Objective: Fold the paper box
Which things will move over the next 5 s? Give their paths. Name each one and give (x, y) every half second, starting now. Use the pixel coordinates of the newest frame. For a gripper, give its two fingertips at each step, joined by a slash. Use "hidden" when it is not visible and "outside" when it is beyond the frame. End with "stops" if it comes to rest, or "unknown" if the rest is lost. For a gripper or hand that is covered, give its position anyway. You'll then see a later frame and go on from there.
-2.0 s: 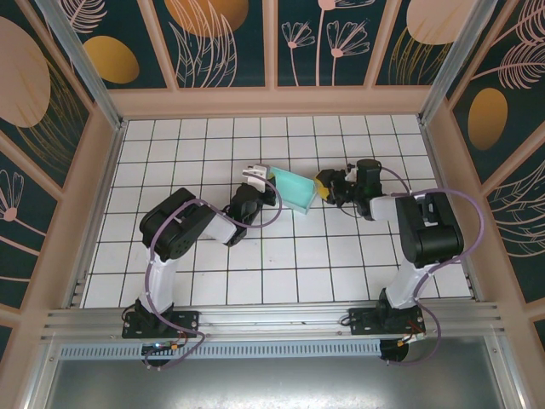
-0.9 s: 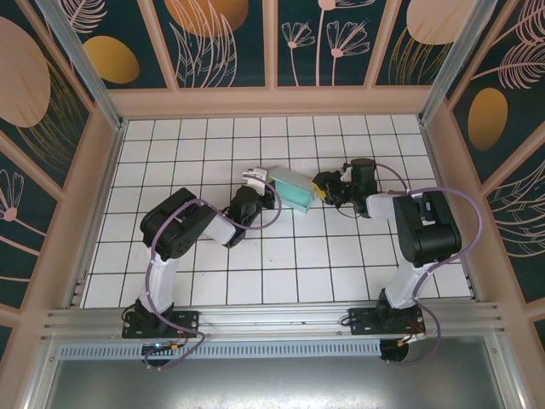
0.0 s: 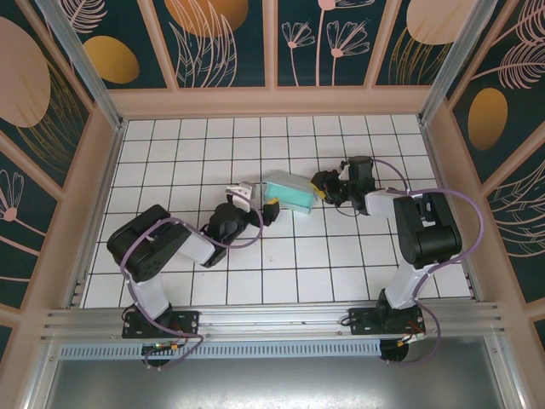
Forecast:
robot's left gripper: (251, 190)/(276, 199) (250, 155)/(272, 157) (257, 178)/(272, 179) (257, 183)/(272, 185) (257, 187)/(273, 189) (252, 177)/(274, 174) (263, 181)/(273, 179) (268, 180)/(270, 180) (264, 180)/(264, 180) (264, 181)/(264, 181) (253, 188)/(263, 186)
robot's right gripper: (311, 182)/(316, 189) (310, 181)/(316, 189) (310, 180)/(317, 190) (309, 181)/(320, 191) (304, 191)/(314, 197) (307, 186)/(325, 192) (312, 183)/(327, 190) (310, 185)/(324, 192) (306, 184)/(319, 192) (300, 184)/(309, 192) (300, 181)/(305, 187)

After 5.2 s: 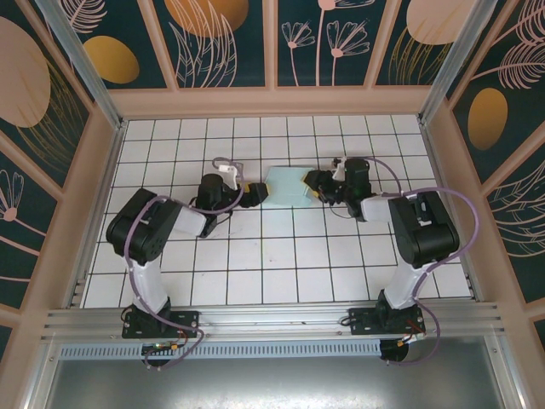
light blue paper box: (289, 187) (295, 175) (297, 172) (296, 177) (294, 178) (294, 178) (293, 176) (281, 178) (276, 194) (273, 203) (275, 202)
robot's left gripper: (253, 185)/(268, 186) (264, 167)/(286, 188) (264, 172)/(280, 198) (267, 171)/(278, 192) (273, 177)/(279, 189) (274, 180)/(278, 189) (274, 181)/(279, 191) (261, 184)/(267, 193) (253, 202)/(258, 212) (248, 207)/(252, 217) (251, 207)/(255, 216)
robot's right gripper: (303, 179)/(308, 185) (312, 167)/(316, 174) (318, 166)/(320, 173) (316, 171)/(317, 178) (312, 171)/(313, 178) (311, 171)/(313, 178) (315, 165)/(320, 174) (331, 169)/(346, 172) (312, 186)/(328, 175) (299, 196)/(309, 186) (293, 198)/(299, 192)

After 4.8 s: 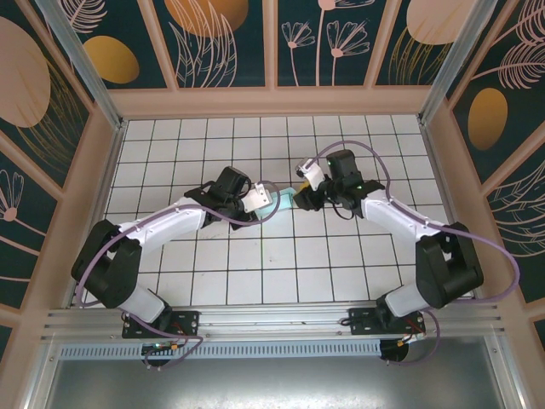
light blue paper box: (274, 203) (276, 201) (277, 200) (277, 200) (277, 199) (279, 197) (281, 194) stops
robot's left gripper: (250, 207)/(254, 216) (252, 206)/(256, 216) (253, 205)/(257, 215) (254, 204)/(258, 214) (255, 204)/(259, 213) (255, 203)/(259, 213) (258, 201)/(264, 209) (263, 198)/(269, 205) stops
robot's right gripper: (294, 197)/(300, 190) (292, 195)/(296, 191) (294, 192)/(294, 191) (294, 192)/(299, 187) (299, 190)/(299, 190) (298, 189)/(298, 189) (298, 183)/(298, 183) (301, 180)/(301, 180) stops

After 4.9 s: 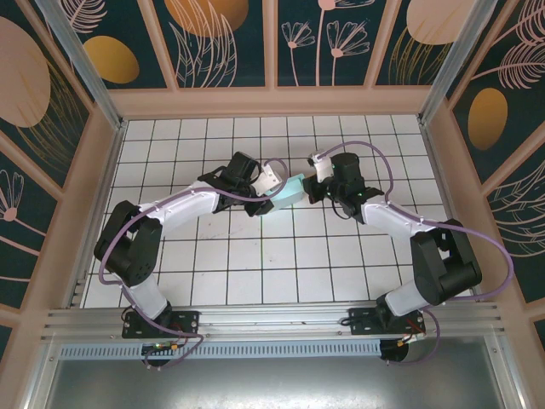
light blue paper box: (284, 193) (285, 192) (286, 194) (287, 196) (286, 195) (284, 187) (284, 184) (284, 180) stops
robot's left gripper: (264, 197)/(270, 205) (265, 197)/(270, 205) (266, 196)/(271, 204) (266, 195)/(272, 205) (257, 198)/(272, 219) (228, 180)/(256, 191) (233, 170)/(259, 174) (243, 169)/(260, 172) (251, 168)/(258, 170) (256, 170)/(256, 170) (262, 170)/(262, 170)
robot's right gripper: (304, 181)/(304, 181) (302, 177)/(302, 177) (305, 183)/(306, 183) (306, 184)/(307, 184) (308, 185)/(308, 185) (310, 182)/(311, 182) (309, 176)/(310, 176) (311, 170)/(312, 170) stops

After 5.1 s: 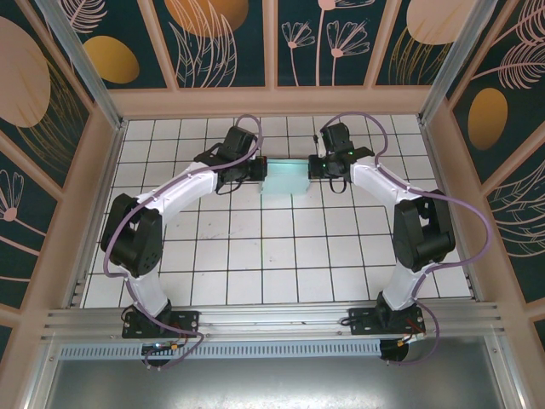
robot's left gripper: (264, 170)/(264, 170) (264, 169)/(264, 169) (267, 165)/(267, 165) (271, 164)/(271, 164) (272, 162)/(273, 162) (265, 167)/(265, 167) (259, 177)/(259, 177) (259, 178)/(259, 178) (260, 178)/(260, 178) (253, 174)/(266, 172) (252, 168)/(265, 164)
robot's right gripper: (313, 169)/(313, 169) (313, 169)/(313, 169) (314, 170)/(314, 170) (316, 170)/(316, 170) (317, 171)/(317, 171) (313, 169)/(313, 169) (308, 169)/(308, 169) (297, 160)/(316, 157) (295, 155)/(312, 153) (294, 159)/(310, 159) (294, 162)/(309, 161)

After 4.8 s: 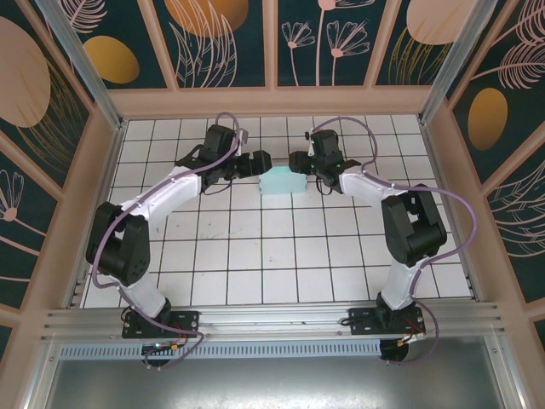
robot's left gripper: (247, 168)/(268, 163) (255, 171)/(261, 169) (256, 172)/(259, 171) (257, 171)/(260, 170) (259, 171)/(262, 170) (258, 170)/(262, 170) (254, 172)/(264, 170) (255, 173)/(266, 170) (244, 162)/(267, 156) (226, 162)/(251, 157) (222, 170)/(247, 164)
robot's right gripper: (294, 160)/(309, 160) (293, 163)/(308, 163) (287, 164)/(306, 163) (294, 168)/(314, 167) (307, 171)/(324, 171) (302, 168)/(309, 169) (297, 165)/(312, 165) (302, 162)/(311, 162) (308, 155)/(326, 155) (286, 170)/(299, 151) (282, 186)/(286, 170)

